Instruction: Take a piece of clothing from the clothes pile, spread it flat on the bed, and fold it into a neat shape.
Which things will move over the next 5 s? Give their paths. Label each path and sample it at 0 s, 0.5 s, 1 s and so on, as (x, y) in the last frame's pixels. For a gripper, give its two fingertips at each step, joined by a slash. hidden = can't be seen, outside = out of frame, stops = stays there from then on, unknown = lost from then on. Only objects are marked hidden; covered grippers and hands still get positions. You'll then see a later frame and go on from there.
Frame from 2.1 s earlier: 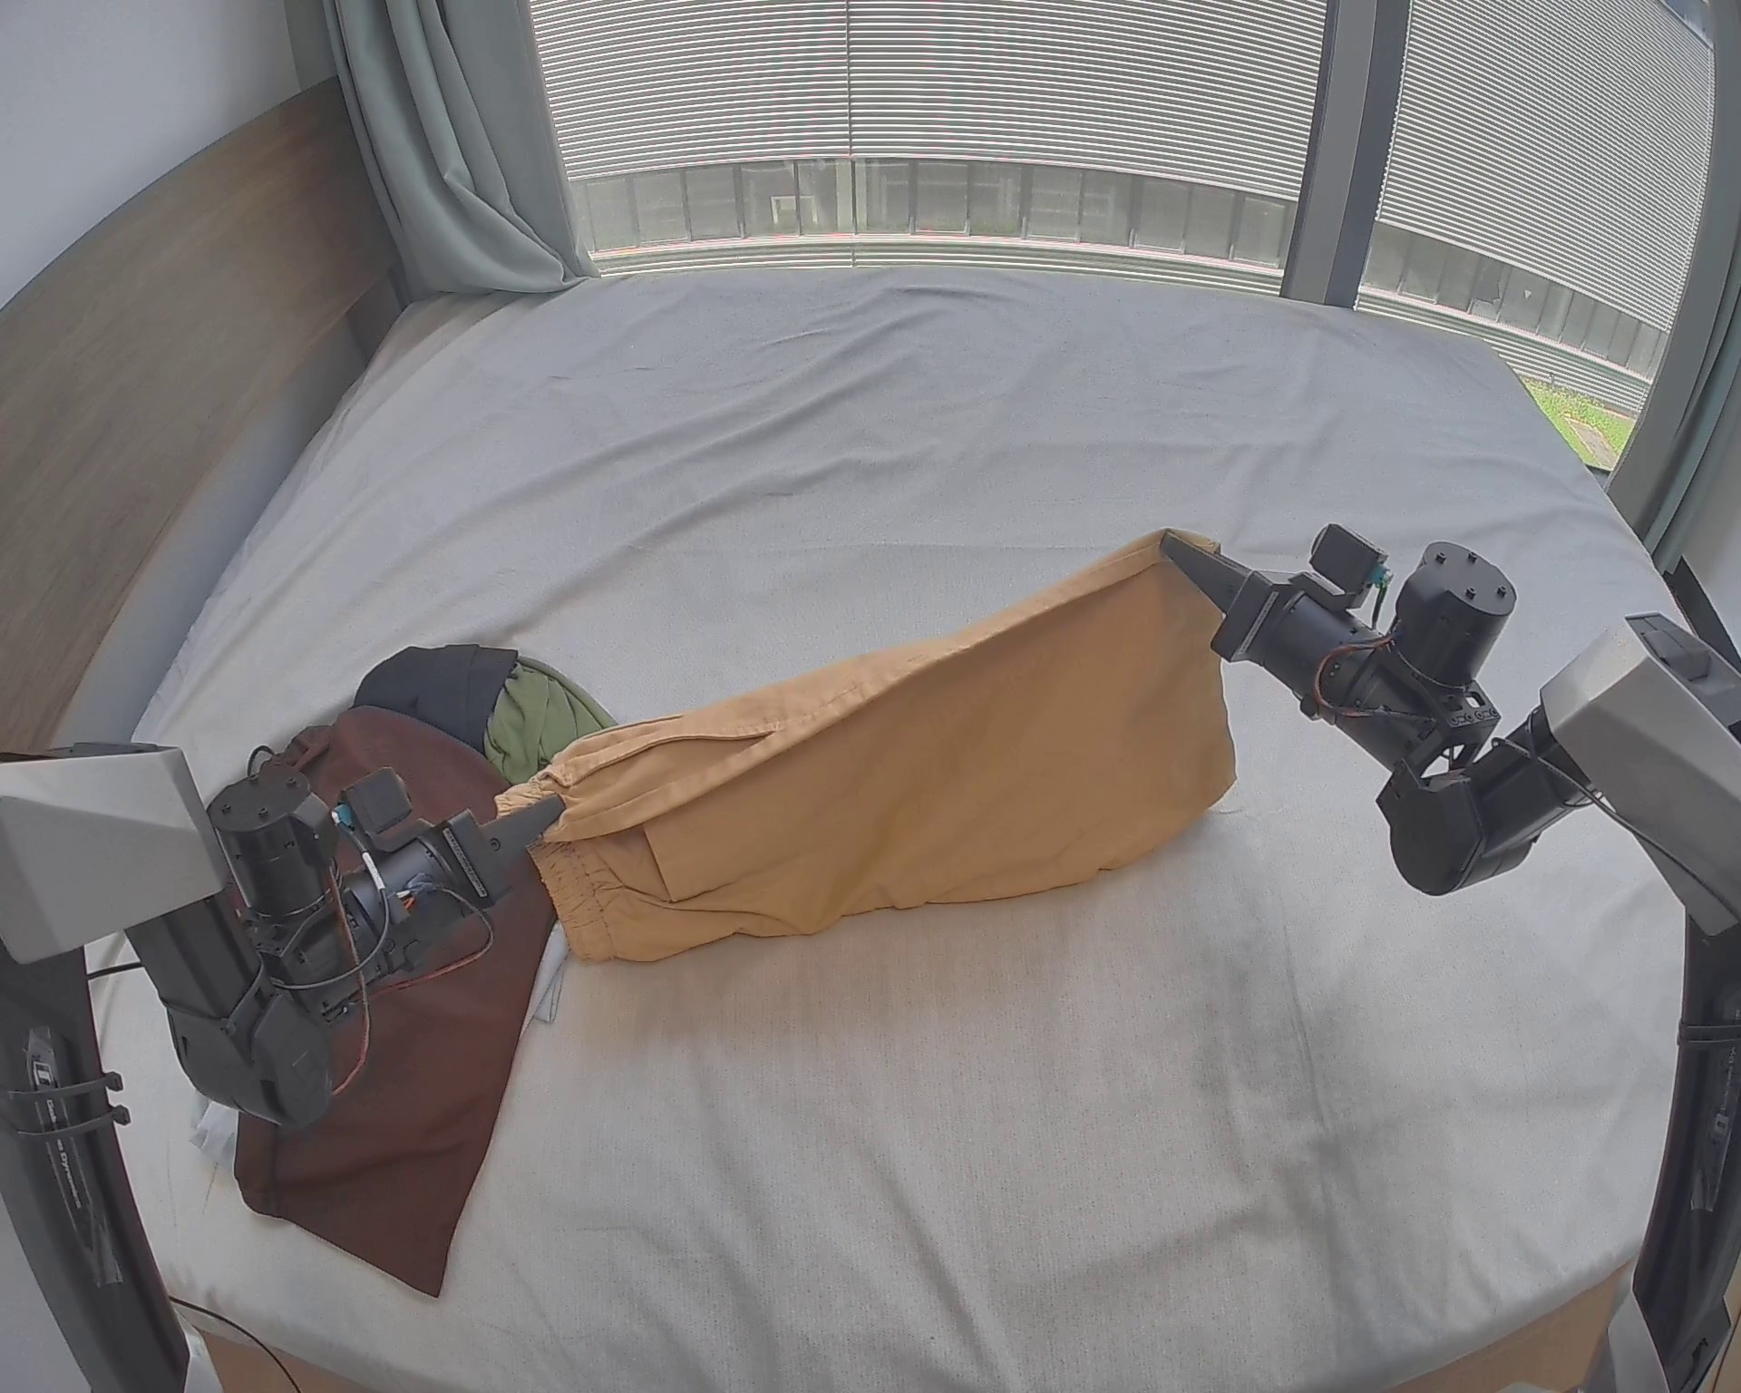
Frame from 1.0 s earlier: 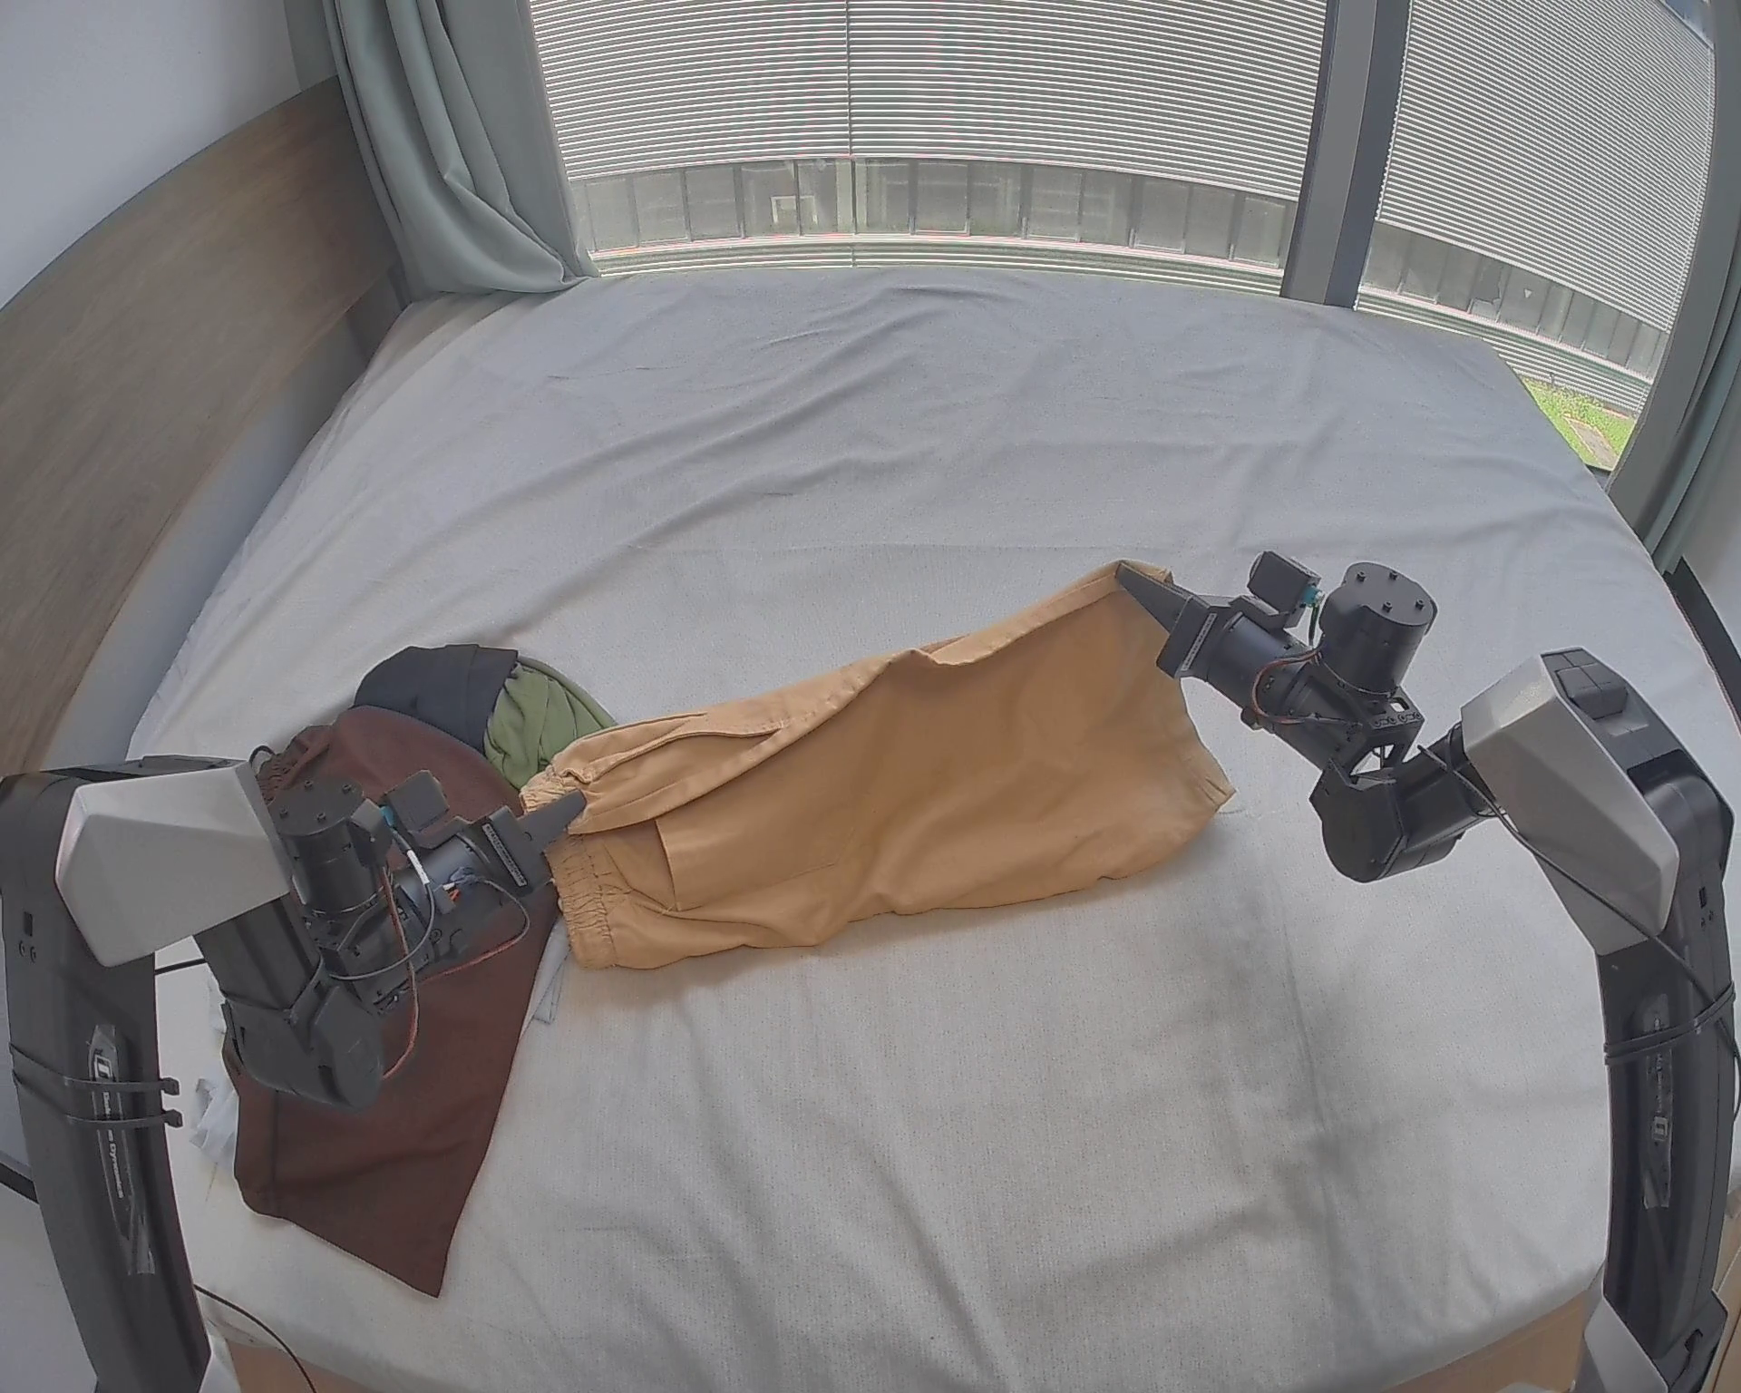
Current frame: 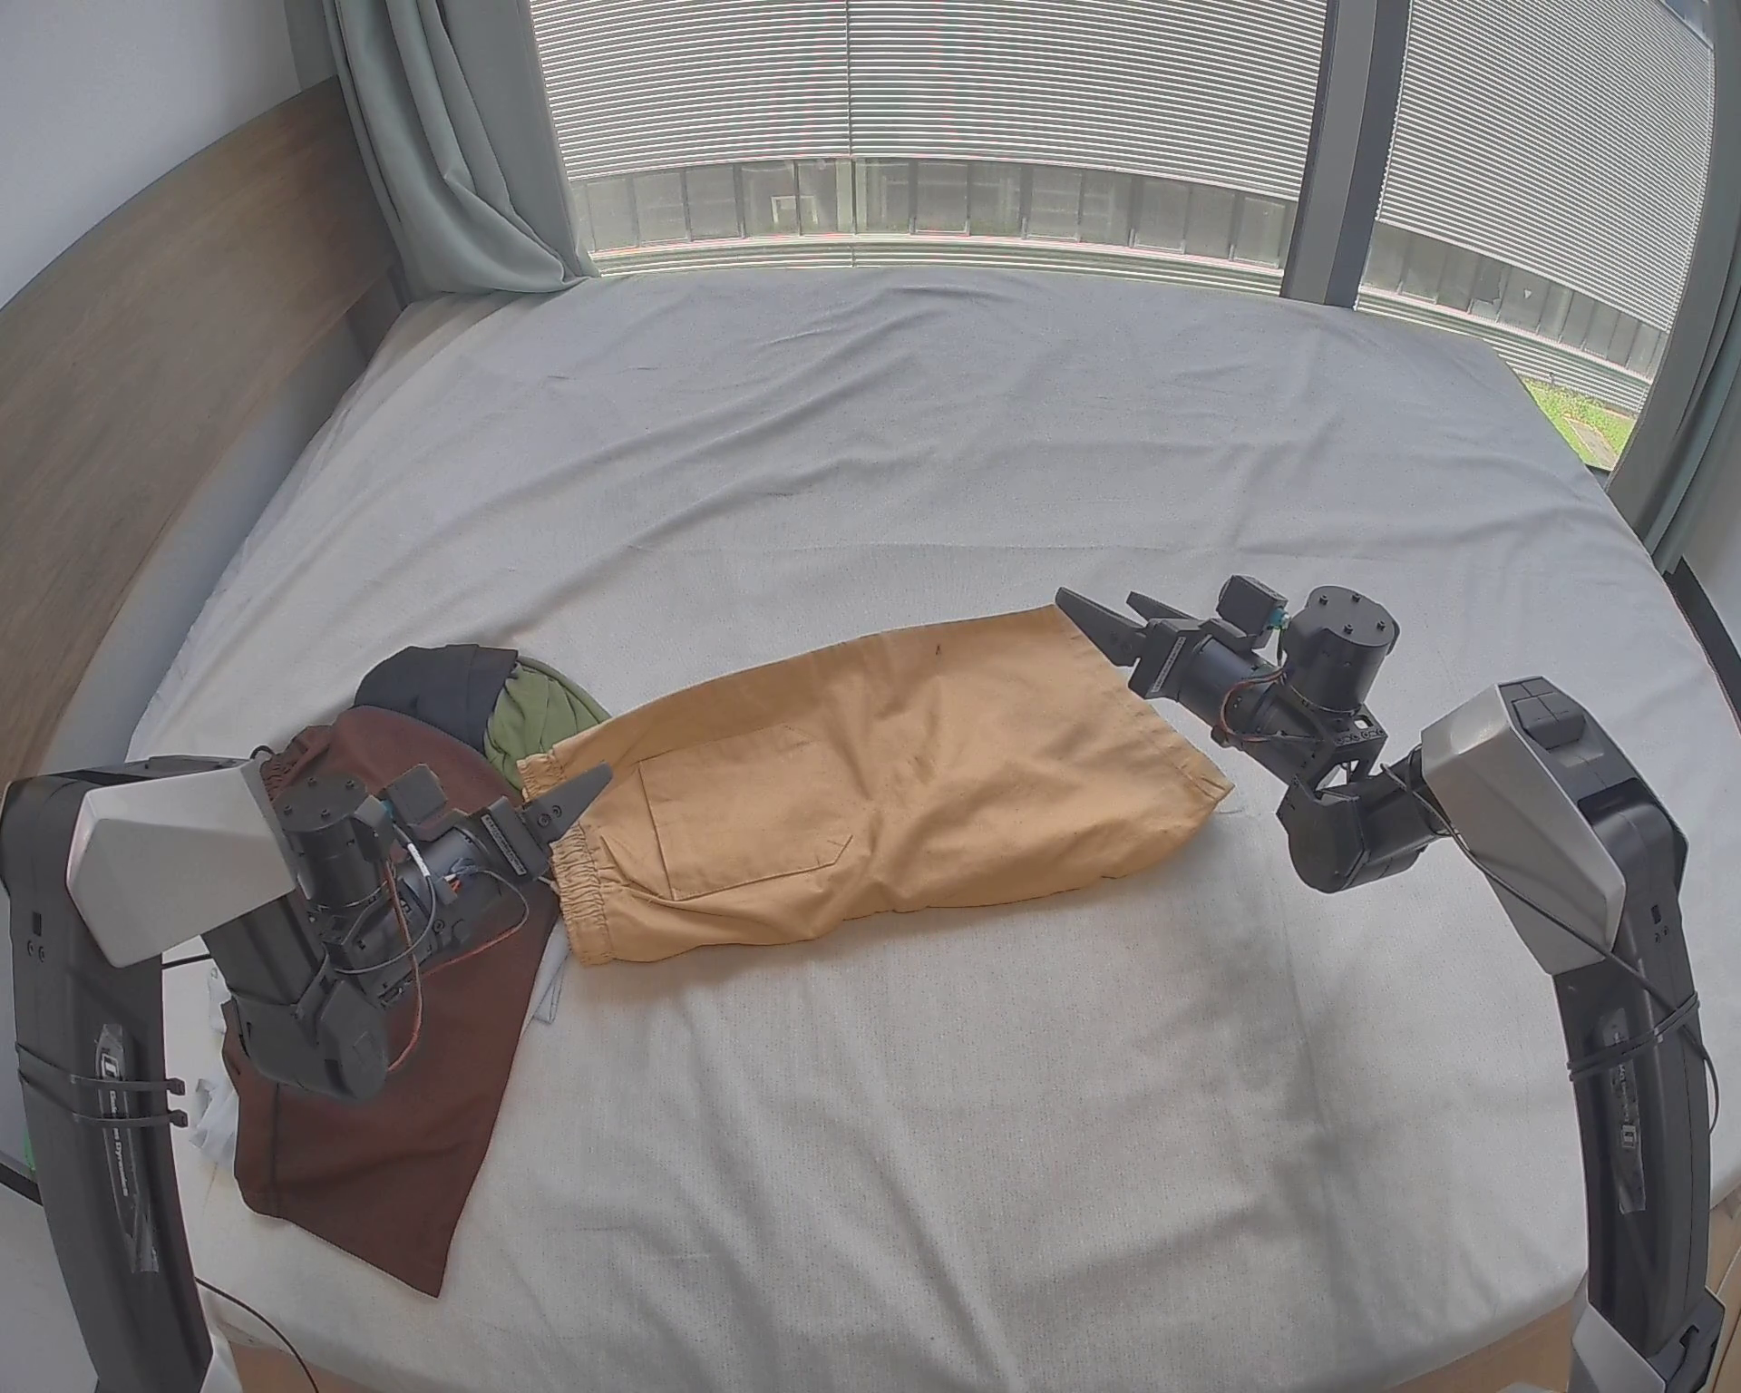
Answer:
robot's left gripper: (541, 808)/(607, 775) (509, 768)/(568, 722) (497, 744)/(554, 696) (520, 738)/(578, 690) (524, 724)/(587, 681) (546, 758)/(611, 717) stops
robot's right gripper: (1064, 592)/(1133, 596) (1055, 613)/(1124, 615) (1075, 669)/(1147, 673) (1108, 728)/(1173, 740) (1096, 739)/(1163, 751) (1082, 763)/(1150, 774) (1057, 839)/(1128, 849) (1044, 868)/(1113, 880) (1004, 845)/(1069, 871) (991, 823)/(1055, 850) (1024, 844)/(1028, 846)

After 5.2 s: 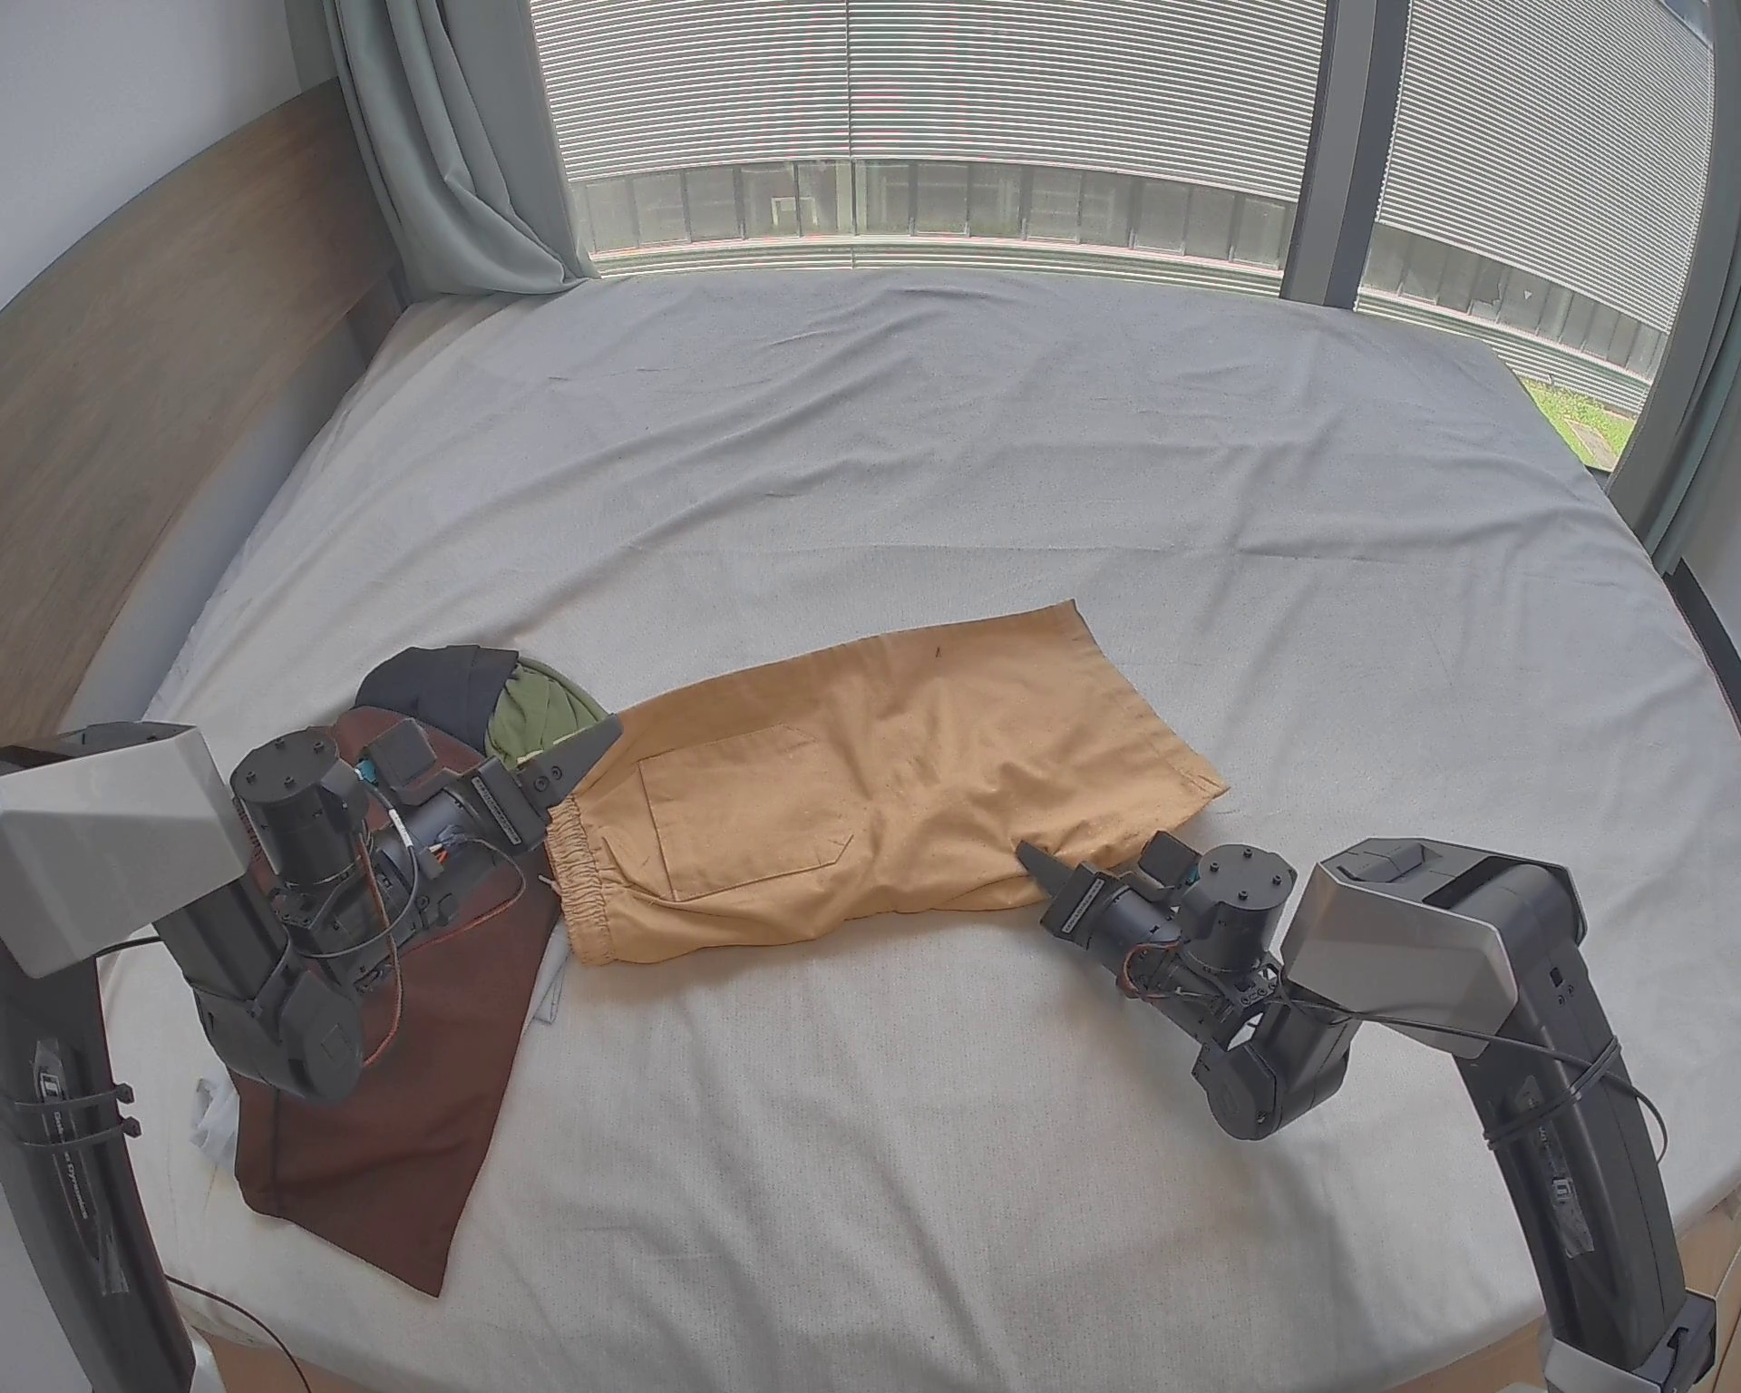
tan shorts: (876, 781) (894, 815) (926, 868) (958, 918) (974, 941) stops
robot's left gripper: (548, 764)/(618, 730) (548, 769)/(618, 735) (555, 774)/(626, 740) (559, 765)/(629, 731) (553, 773)/(624, 739) (567, 755)/(639, 722) (585, 760)/(649, 737) (585, 783)/(646, 779) (590, 806)/(655, 809) (596, 849)/(661, 849) (608, 905)/(671, 902)
robot's right gripper: (1024, 847)/(1028, 849) (1046, 884)/(1050, 886) (1081, 953)/(1086, 954) (1126, 1045)/(1131, 1045) (1130, 1051)/(1135, 1052) (1082, 1104)/(1179, 1099) (1064, 1184)/(1155, 1152) (1059, 1036)/(1145, 997) (1107, 943)/(1185, 901) (1105, 954)/(1185, 904) (1102, 970)/(1184, 913)

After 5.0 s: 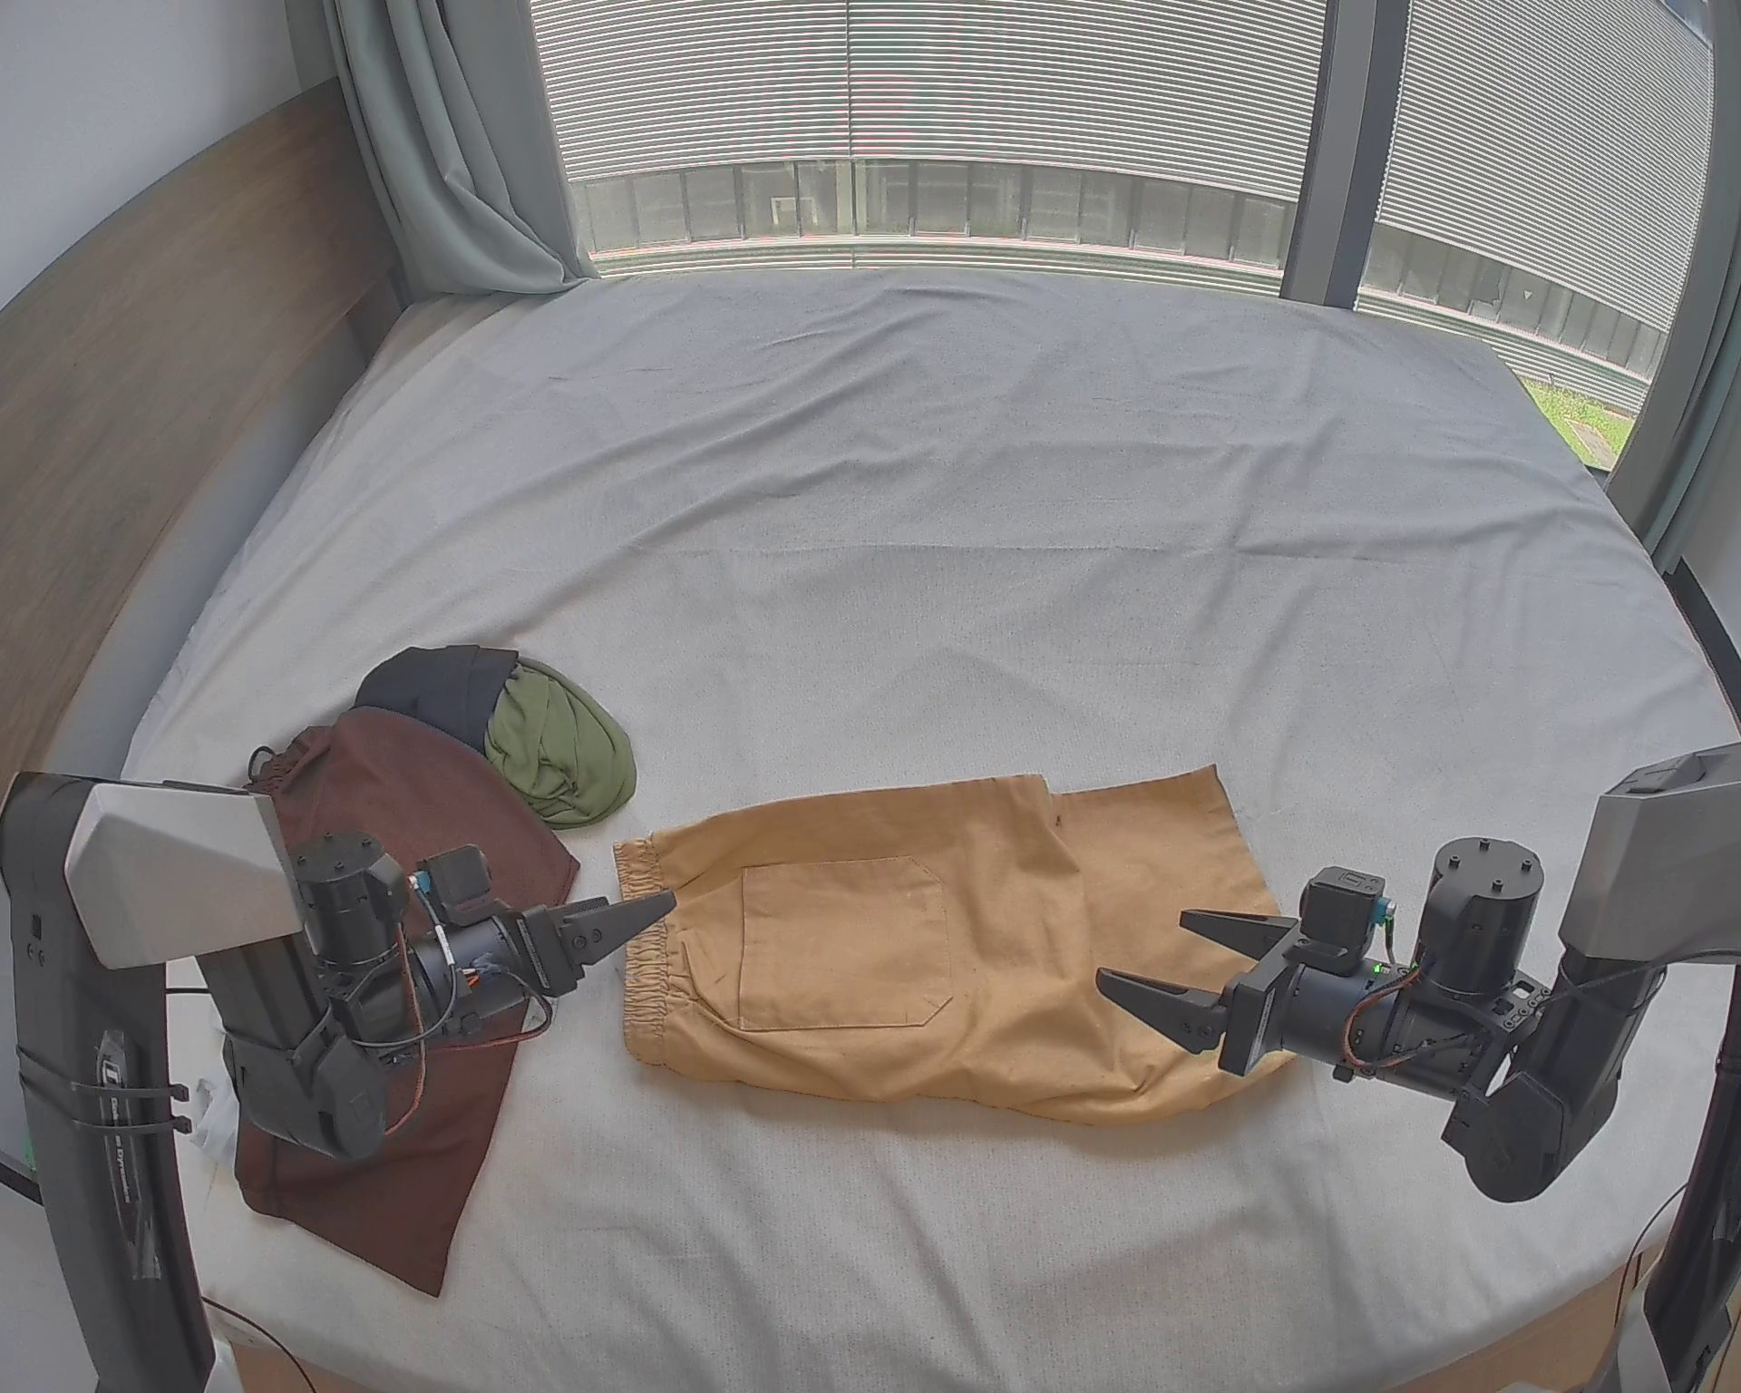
tan shorts: (974, 947) (974, 947) (974, 947) (974, 947) (973, 946) (969, 944) (948, 930) (929, 927) (921, 925) (899, 923) (866, 917)
robot's left gripper: (608, 905)/(671, 902) (615, 962)/(679, 956) (645, 987)/(707, 969) (668, 977)/(740, 951) (684, 977)/(735, 959) (697, 960)/(706, 957) (653, 913)/(662, 909) (625, 899)/(633, 896) (619, 891)/(627, 887) (598, 875)/(606, 871) (554, 864)/(561, 860)
robot's right gripper: (1102, 970)/(1184, 913) (1100, 973)/(1182, 916) (1093, 978)/(1176, 920) (1092, 979)/(1175, 921) (1092, 979)/(1174, 921) (1094, 981)/(1177, 925) (1094, 991)/(1177, 937) (1098, 1032)/(1180, 978) (1133, 1118)/(1214, 1057) stops

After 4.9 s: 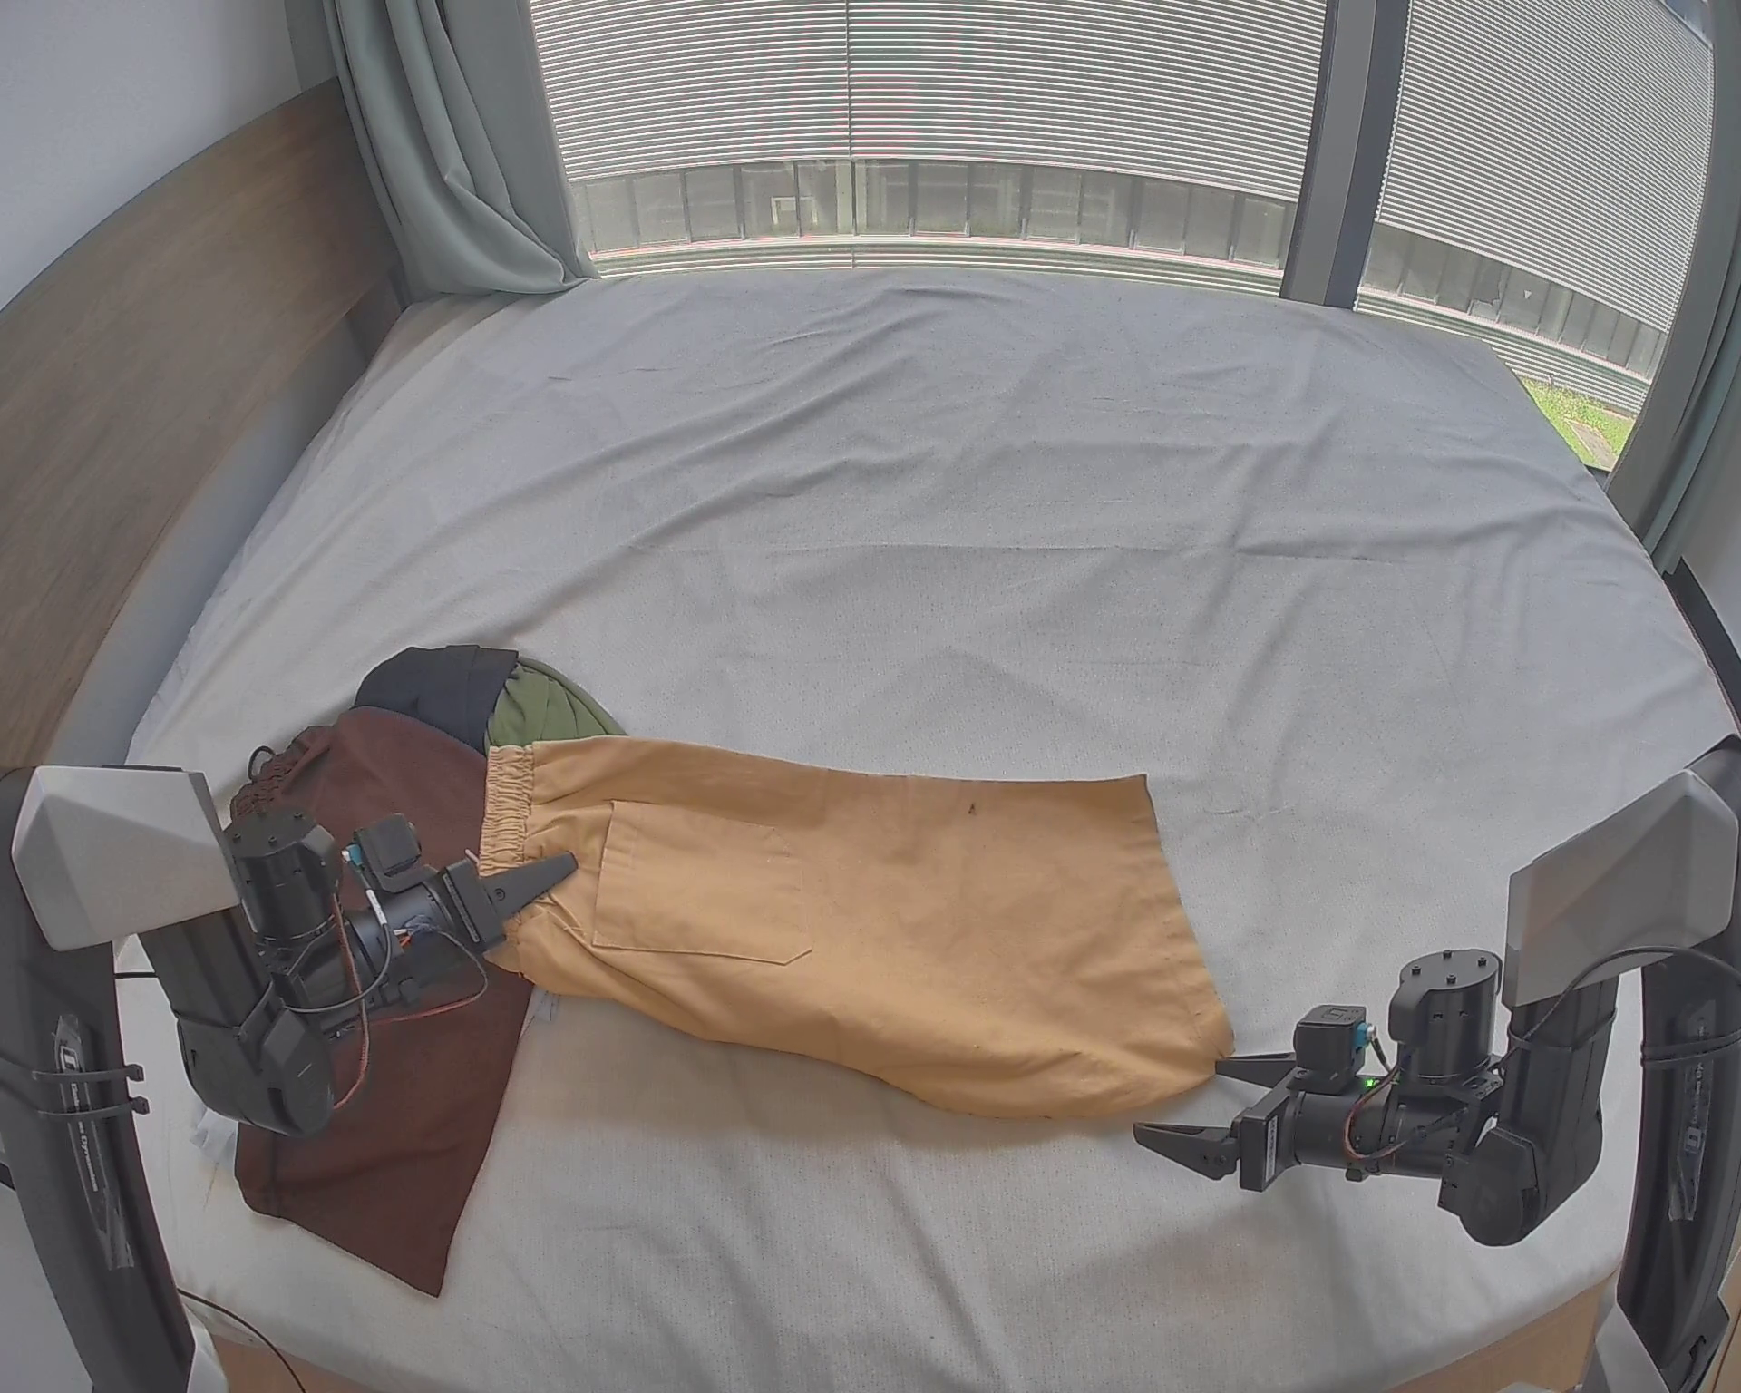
tan shorts: (870, 917) (846, 920) (866, 923) (887, 926) (905, 925) (922, 921) (942, 920) (965, 925) (989, 931) (1002, 938) (1006, 944)
robot's left gripper: (563, 867)/(570, 863) (540, 871)/(547, 869) (579, 864)/(587, 862) (629, 853)/(637, 852) (661, 832)/(670, 831) (721, 836)/(730, 835) (780, 830)/(789, 829) (853, 844)/(861, 842) (920, 870)/(929, 868) (978, 879)/(987, 876) (996, 889)/(1005, 886)
robot's right gripper: (1139, 1124)/(1219, 1065) (1136, 1116)/(1217, 1056) (1125, 1087)/(1206, 1025) (1120, 1074)/(1202, 1010) (1123, 1059)/(1204, 994) (1121, 1052)/(1203, 986) (1116, 1036)/(1199, 973) (1124, 1014)/(1207, 955) (1148, 962)/(1230, 915) (1154, 917)/(1237, 880) (1151, 903)/(1233, 867)

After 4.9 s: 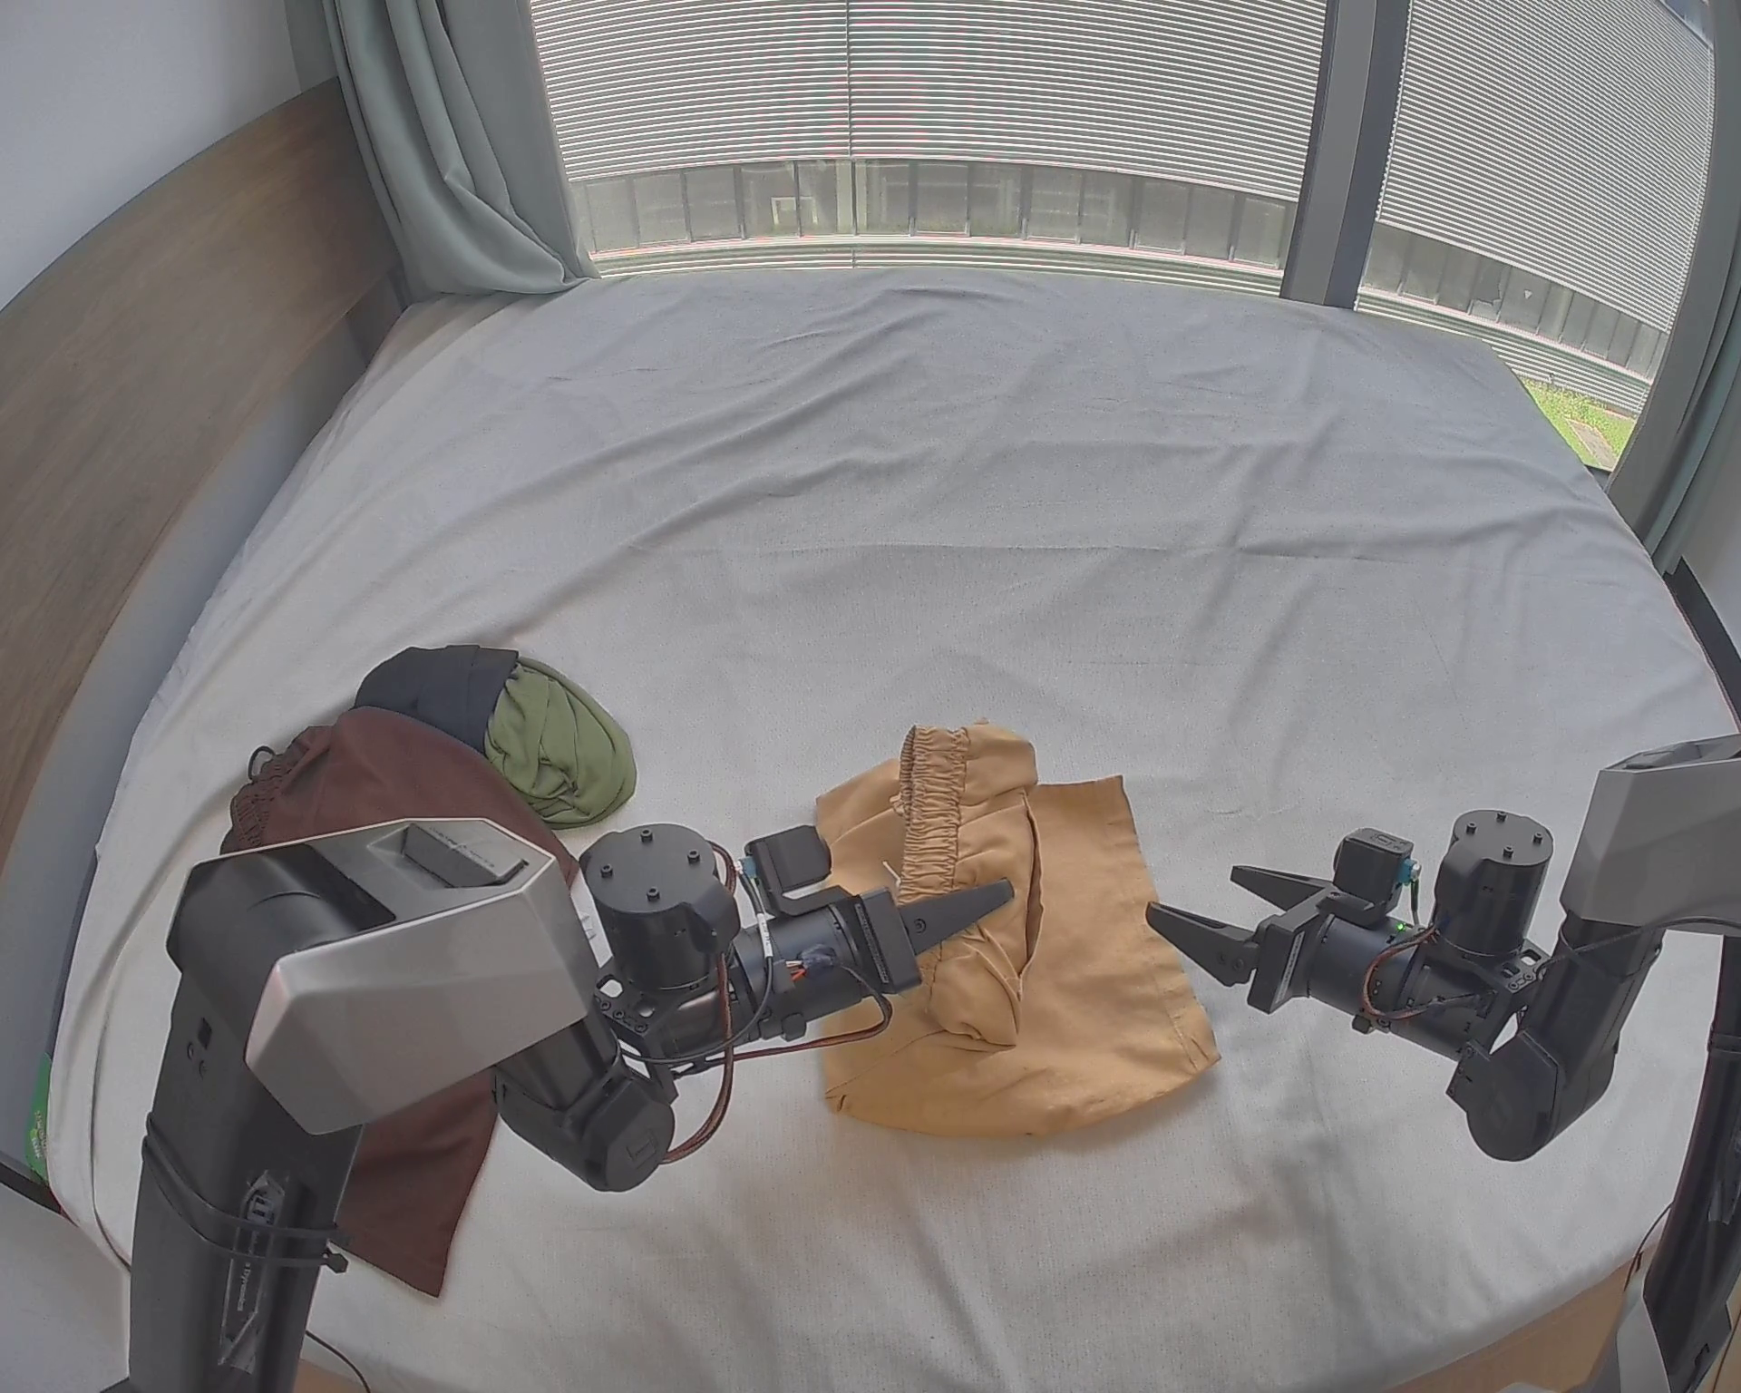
robot's left gripper: (998, 894)/(1007, 892) (997, 886)/(1006, 884) (970, 895)/(1039, 878) (947, 894)/(1022, 884) (857, 855)/(933, 849) (723, 791)/(797, 792) (632, 764)/(716, 871) (591, 770)/(672, 895) (588, 769)/(668, 894) (595, 780)/(676, 906) (601, 785)/(680, 911)
robot's right gripper: (1152, 904)/(1235, 868) (1149, 902)/(1231, 866) (1146, 899)/(1228, 863) (1125, 911)/(1208, 874) (1080, 918)/(1157, 901) (1076, 919)/(1152, 904) (1062, 924)/(1139, 908) (1037, 982)/(1120, 968) (1055, 1055)/(1144, 1037) (1065, 1076)/(1155, 1057) (1052, 879)/(1139, 874)

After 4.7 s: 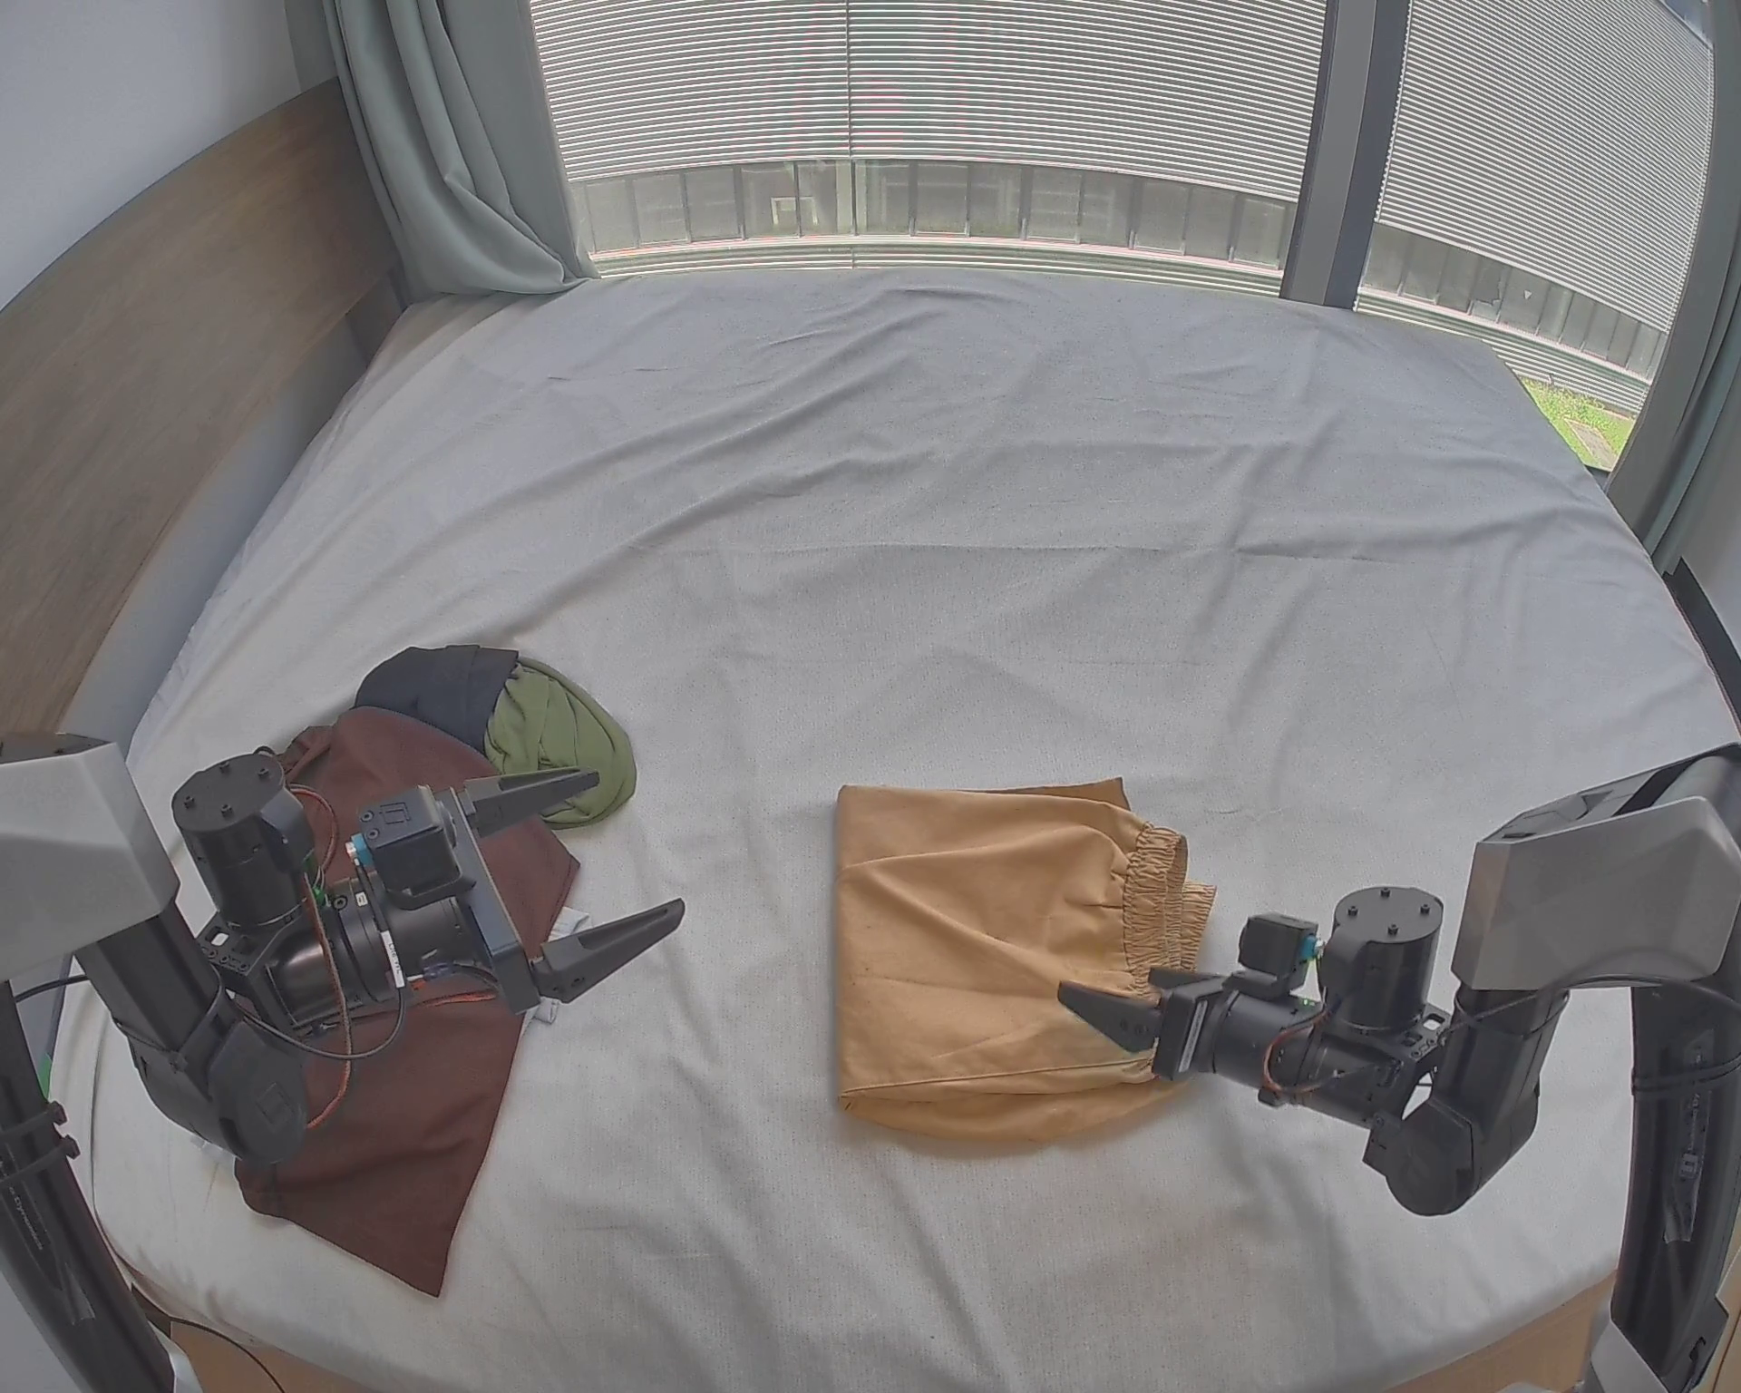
robot's left gripper: (598, 783)/(678, 909) (604, 791)/(683, 917) (605, 793)/(685, 919) (605, 793)/(686, 919) (606, 802)/(687, 927) (606, 808)/(687, 934) (606, 809)/(687, 934) (606, 809)/(687, 935) (612, 809)/(692, 936) (612, 808)/(692, 936) (624, 821)/(706, 949)
robot's right gripper: (1063, 986)/(1151, 971) (1059, 840)/(1145, 843) (1077, 861)/(1162, 867) (1103, 914)/(1189, 910) (1148, 1007)/(1231, 997) (1133, 1052)/(1213, 1052) (1075, 1027)/(1147, 1049) (1098, 1037)/(1124, 1044) (1097, 1043)/(1109, 1046) (1084, 993)/(1096, 996) (1075, 937)/(1084, 938)

